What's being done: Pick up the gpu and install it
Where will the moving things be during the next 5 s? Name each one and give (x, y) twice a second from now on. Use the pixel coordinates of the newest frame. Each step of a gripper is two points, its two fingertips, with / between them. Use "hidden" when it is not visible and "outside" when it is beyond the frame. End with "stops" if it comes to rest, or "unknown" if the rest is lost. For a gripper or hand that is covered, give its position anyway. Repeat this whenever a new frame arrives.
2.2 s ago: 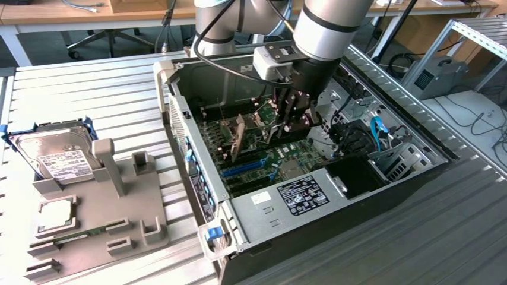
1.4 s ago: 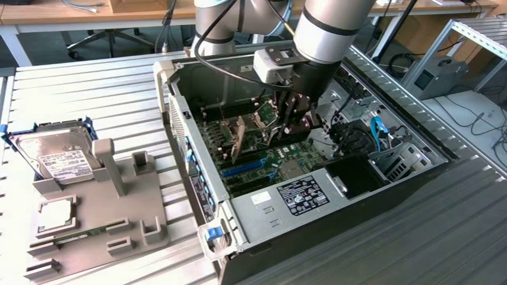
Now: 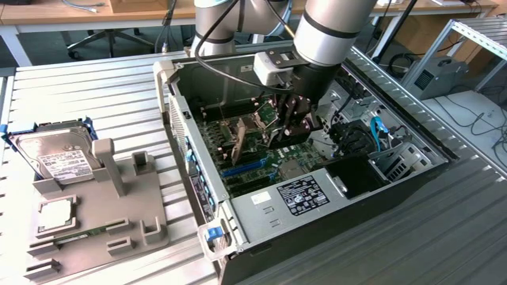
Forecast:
black graphics card: (274, 141) (274, 142) (274, 142) (273, 143) (272, 143) (270, 144) (267, 144) (265, 144) (262, 144) (260, 145) (257, 145)
gripper: (279, 130)/(283, 137) (280, 131)/(283, 138) (280, 132)/(283, 139) (280, 133)/(284, 139) (278, 134)/(282, 140) (275, 134)/(278, 141) (274, 135)/(277, 141) (272, 135)/(276, 142) (269, 136)/(273, 143) (267, 137)/(271, 143) (265, 136)/(269, 142)

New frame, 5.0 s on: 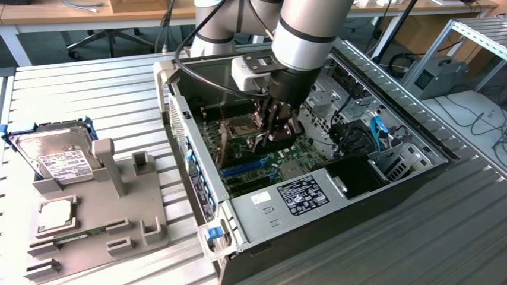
black graphics card: (257, 145) (255, 146) (253, 147) (250, 149) (248, 150) (247, 151) (246, 153) (246, 154) stops
gripper: (265, 136)/(269, 142) (263, 137)/(267, 144) (262, 139)/(265, 145) (258, 141)/(261, 148) (254, 143)/(257, 150) (252, 144)/(255, 150) (251, 145)/(254, 151) (250, 146)/(254, 152) (249, 148)/(253, 155) (249, 151)/(252, 157) (248, 152)/(252, 159)

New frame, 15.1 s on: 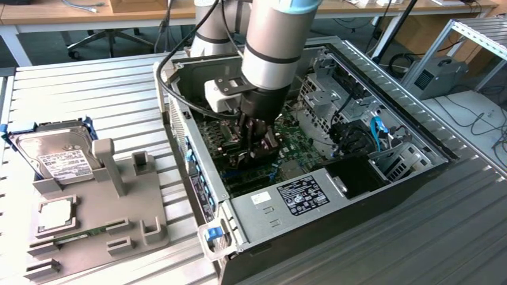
gripper: (244, 149)/(251, 161) (245, 142)/(252, 154) (248, 144)/(252, 150) (257, 145)/(257, 145) (257, 145)/(257, 145) (257, 145)/(257, 145) (247, 148)/(247, 149) (240, 152)/(240, 152) (237, 154)/(237, 154) stops

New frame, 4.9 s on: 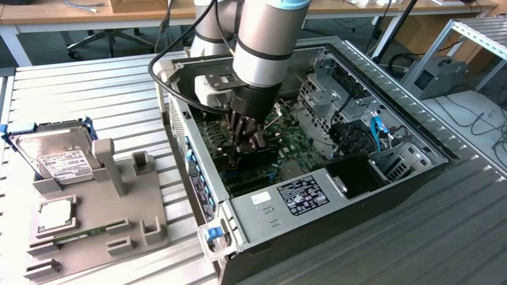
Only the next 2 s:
gripper: (237, 156)/(237, 156) (237, 155)/(237, 156) (238, 153)/(238, 154) (242, 149)/(242, 149) (249, 146)/(249, 146)

